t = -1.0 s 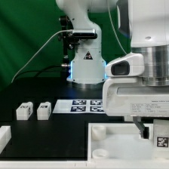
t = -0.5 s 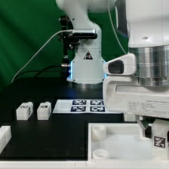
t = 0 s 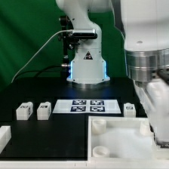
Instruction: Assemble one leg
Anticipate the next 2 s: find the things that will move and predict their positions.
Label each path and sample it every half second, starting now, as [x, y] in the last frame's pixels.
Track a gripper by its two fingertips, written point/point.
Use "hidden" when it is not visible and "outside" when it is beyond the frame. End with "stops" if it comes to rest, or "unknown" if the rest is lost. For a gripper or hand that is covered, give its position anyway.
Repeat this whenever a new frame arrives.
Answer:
white table leg with tags: [162, 140] [161, 140] [156, 139] [157, 137] [157, 136]
white square tabletop: [128, 139] [127, 135] [122, 142] stops
gripper: [156, 132]/[160, 141] [156, 131]/[153, 140] [158, 129]/[154, 143] [164, 113]/[161, 130] [163, 114]/[160, 132]

